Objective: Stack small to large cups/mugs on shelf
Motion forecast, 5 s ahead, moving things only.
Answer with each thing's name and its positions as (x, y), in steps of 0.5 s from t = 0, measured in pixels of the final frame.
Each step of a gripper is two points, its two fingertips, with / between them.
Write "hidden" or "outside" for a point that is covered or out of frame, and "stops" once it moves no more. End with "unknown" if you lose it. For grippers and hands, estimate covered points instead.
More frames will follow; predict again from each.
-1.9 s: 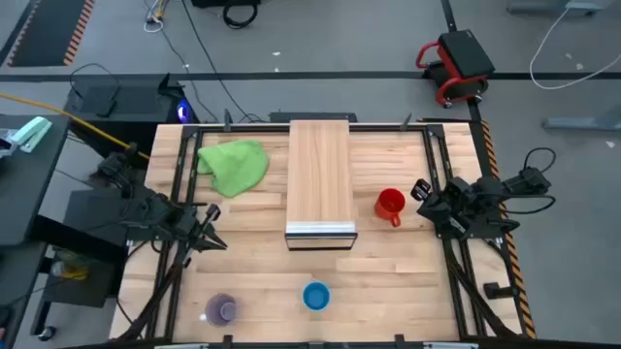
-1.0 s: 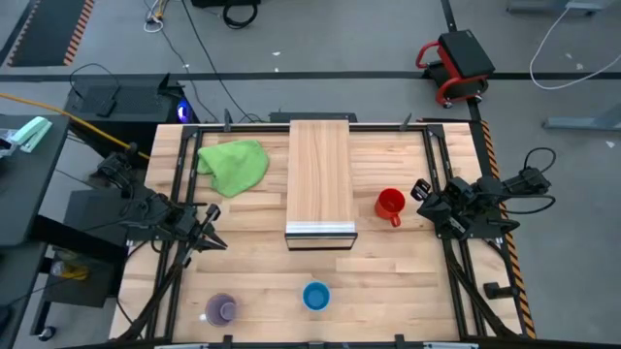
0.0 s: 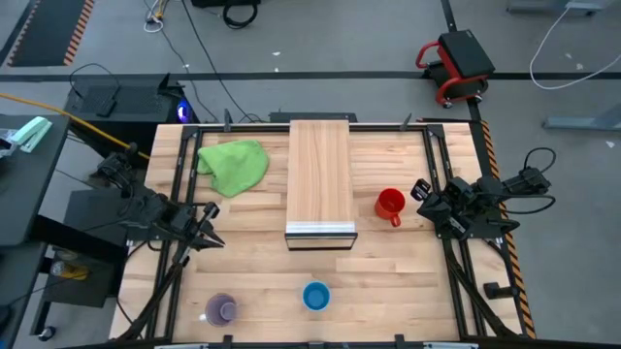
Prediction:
purple translucent mug: (220, 309) (220, 309) (220, 309) (220, 309) (220, 309) (220, 309) (220, 309) hidden hidden hidden (233, 291)
robot's left gripper: (224, 244)/(223, 246) (187, 210)/(185, 211) (129, 158)/(128, 158) (214, 173)/(214, 174) (205, 252)/(205, 253) (208, 282)/(211, 286) (212, 290)/(216, 298) (216, 301)/(219, 308) (218, 298)/(222, 304) (228, 291)/(231, 297) (226, 278)/(229, 282)

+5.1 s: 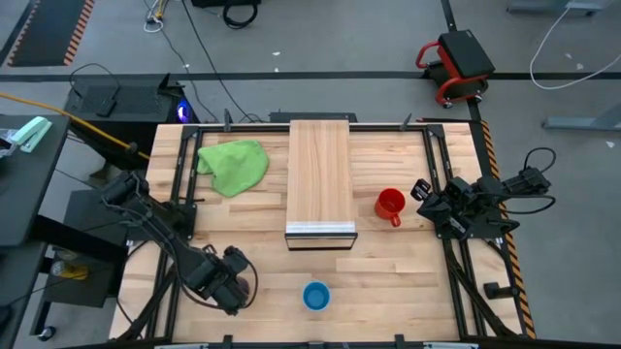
robot's left gripper: (226, 278)/(229, 282) (226, 277)/(230, 282) (205, 275)/(209, 279) (202, 300)/(205, 303) (220, 287)/(222, 288) (220, 290)/(224, 291) (221, 288)/(225, 289) (220, 283)/(224, 283) (216, 281)/(222, 283) (220, 280)/(227, 284) (220, 279)/(227, 283)

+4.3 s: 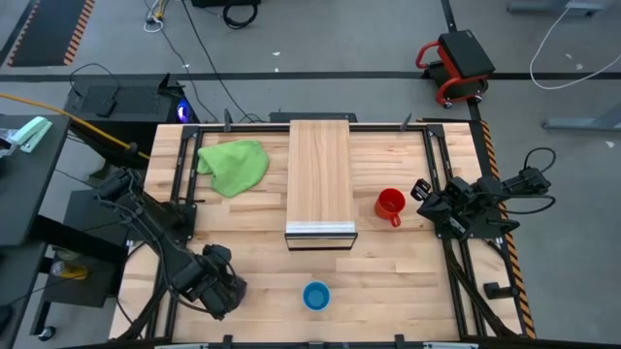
purple translucent mug: (231, 291) (231, 291) (231, 291) (231, 291) (232, 291) (232, 290) (234, 284) (233, 266) (241, 243) (255, 221) (267, 198)
robot's left gripper: (217, 281)/(224, 284) (221, 278)/(227, 282) (217, 282)/(224, 285) (218, 280)/(225, 283) (223, 285)/(229, 287) (221, 283)/(226, 285) (223, 281)/(224, 281) (232, 269)/(233, 269) (236, 230)/(236, 230) (242, 212)/(242, 213) (256, 187)/(256, 188)
robot's right gripper: (418, 212)/(417, 211) (418, 212)/(417, 211) (418, 212)/(417, 211) (418, 212)/(417, 211) (418, 212)/(417, 211) (418, 212)/(417, 211) (418, 212)/(417, 211) (418, 212)/(417, 211) (418, 212)/(417, 211) (417, 210)/(416, 209) (434, 198)/(433, 197)

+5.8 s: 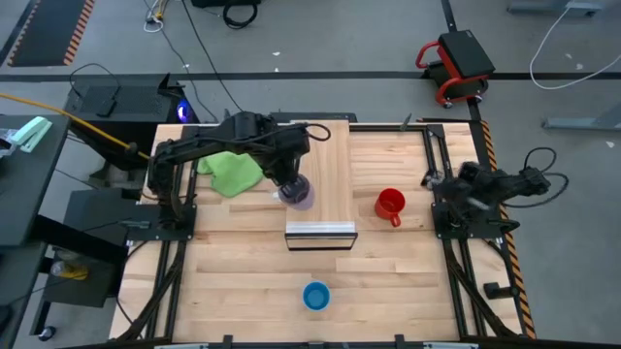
purple translucent mug: (296, 194) (303, 204) (307, 207) (310, 206) (314, 209) (316, 203) (317, 202) stops
robot's left gripper: (288, 181)/(288, 181) (294, 191)/(295, 192) (302, 193)/(302, 194) (305, 196)/(306, 197) (308, 197)/(309, 199) (310, 190)/(312, 193) (311, 189)/(313, 192) (311, 184)/(314, 189) (311, 182)/(314, 187) (307, 169)/(311, 174) (288, 157)/(293, 162)
robot's right gripper: (435, 185)/(434, 185) (398, 190)/(397, 190) (381, 199)/(381, 198) (361, 198)/(361, 197) (349, 209)/(349, 208) (344, 212)/(344, 211) (341, 212)/(341, 211) (338, 203)/(339, 201) stops

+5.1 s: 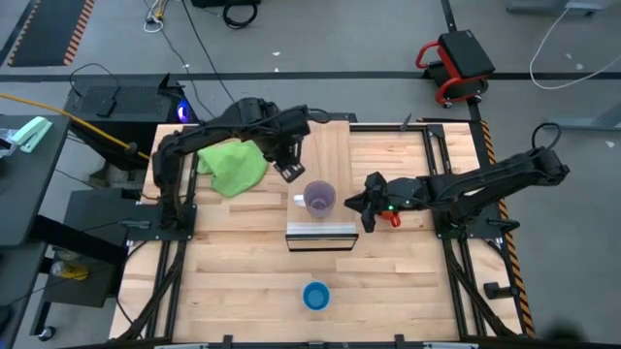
robot's left gripper: (283, 160)/(287, 165) (275, 171)/(277, 173) (289, 185)/(291, 187) (293, 193)/(295, 194) (296, 199)/(298, 201) (299, 199)/(301, 201) (305, 192)/(307, 194) (308, 192)/(309, 193) (309, 190)/(310, 192) (305, 191)/(307, 193) (308, 198)/(309, 199)
robot's right gripper: (344, 204)/(345, 202) (344, 196)/(345, 194) (339, 194)/(339, 193) (333, 206)/(333, 206) (337, 204)/(337, 203) (340, 205)/(340, 204) (337, 188)/(337, 188) (335, 194)/(335, 194) (337, 204)/(337, 204) (338, 196)/(338, 196) (336, 199)/(336, 199)

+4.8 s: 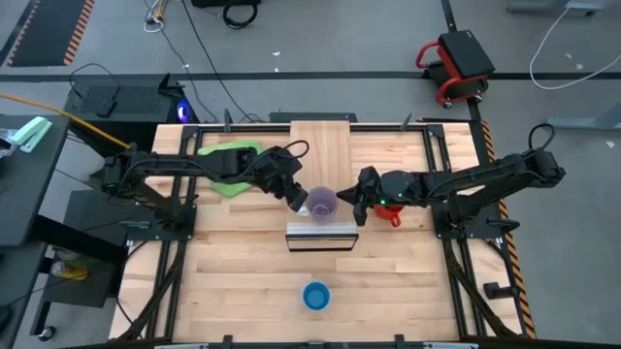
robot's left gripper: (307, 196)/(309, 198) (308, 193)/(309, 195) (304, 183)/(305, 184) (263, 176)/(264, 176) (245, 202)/(246, 203) (242, 227)/(243, 228) (249, 255)/(250, 256) (262, 283)/(263, 284) (286, 301)/(288, 303) (297, 301)/(299, 304) (301, 298)/(303, 300)
robot's right gripper: (336, 195)/(336, 195) (336, 207)/(336, 206) (337, 206)/(337, 206) (360, 200)/(360, 199) (393, 241)/(393, 241) (373, 289)/(373, 289) (361, 300)/(361, 300) (330, 294)/(334, 291) (332, 292)/(337, 289) stops

